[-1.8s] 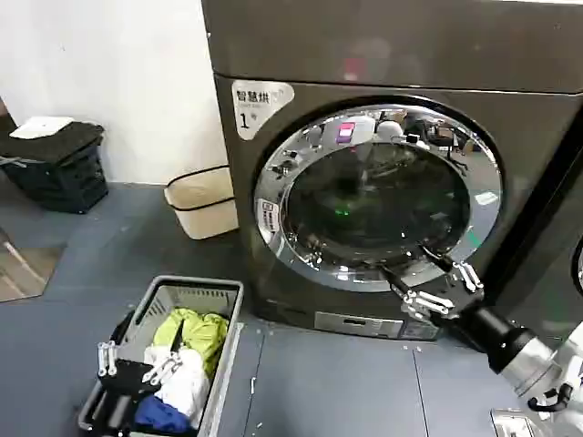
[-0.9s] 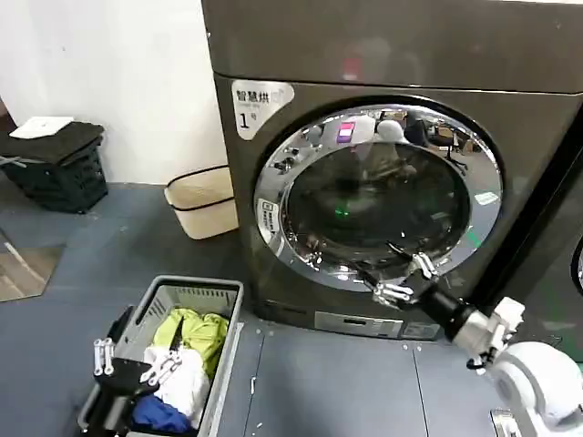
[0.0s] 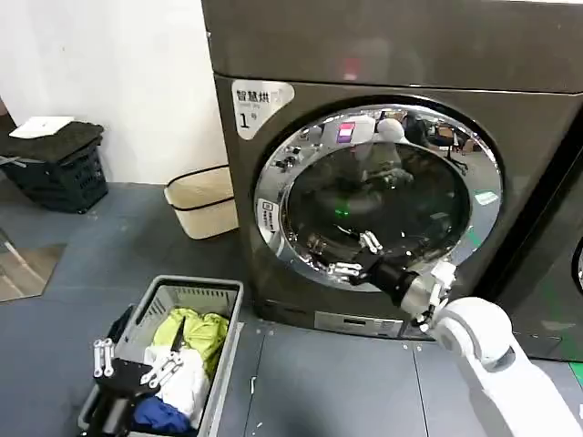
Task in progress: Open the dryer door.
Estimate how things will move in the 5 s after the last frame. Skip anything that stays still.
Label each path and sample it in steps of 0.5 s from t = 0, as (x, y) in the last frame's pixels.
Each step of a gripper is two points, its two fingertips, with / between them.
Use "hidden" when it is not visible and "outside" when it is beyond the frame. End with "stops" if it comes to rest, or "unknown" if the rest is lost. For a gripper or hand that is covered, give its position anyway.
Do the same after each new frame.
round chrome-rimmed dryer door: (378, 198) (378, 198) (378, 198) (378, 198) (378, 198) (378, 199) (375, 207) (374, 219) (377, 230) (380, 241) (383, 243)
robot's left gripper: (134, 297)/(186, 309) (134, 298)/(185, 310) (131, 298)/(183, 311) (131, 298)/(183, 310) (130, 298)/(183, 311) (129, 299)/(182, 311) (126, 299)/(177, 311) (121, 294)/(173, 307) (123, 283)/(172, 298) (159, 268)/(199, 290) (189, 239)/(223, 264)
robot's right gripper: (290, 241)/(316, 217) (273, 236)/(298, 213) (259, 229)/(284, 206) (244, 227)/(269, 204) (239, 226)/(262, 202) (232, 234)/(253, 207) (234, 263)/(247, 225) (264, 302)/(263, 253) (305, 346)/(291, 291) (345, 357)/(333, 304) (410, 365)/(406, 308)

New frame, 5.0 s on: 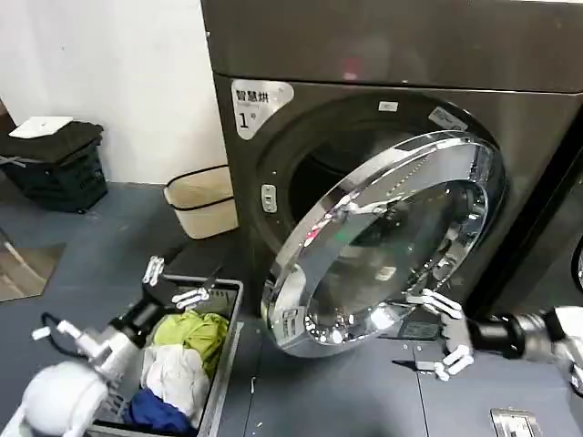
round chrome-rimmed dryer door: (383, 243) (384, 246) (418, 274) (458, 299) (517, 308) (545, 301) (551, 293) (552, 284) stops
robot's left gripper: (189, 239)/(223, 264) (246, 230)/(272, 262) (316, 242)/(339, 278) (385, 256)/(407, 299) (453, 273)/(474, 321) (524, 280)/(545, 333) (560, 275)/(581, 327) (552, 268)/(572, 317) (521, 264)/(541, 307) (573, 279)/outside (374, 280)/(401, 324)
robot's right gripper: (410, 365)/(406, 308) (508, 411)/(521, 345) outside outside outside outside stops

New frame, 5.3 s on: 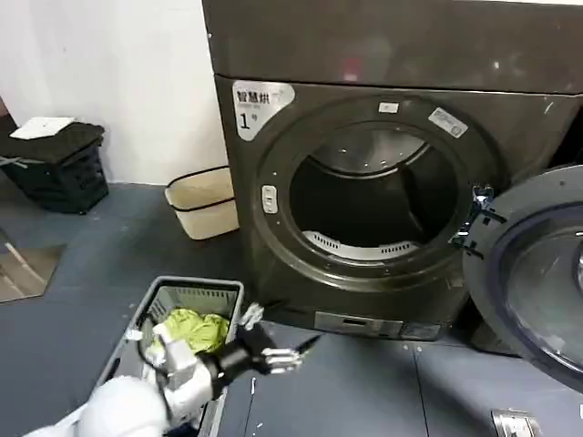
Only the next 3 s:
robot's left gripper: (309, 291)/(337, 327) (210, 316)/(243, 333) (148, 329)/(183, 333) (120, 337)/(155, 330) (116, 345)/(150, 334) (120, 354)/(154, 343) (130, 360)/(164, 352)

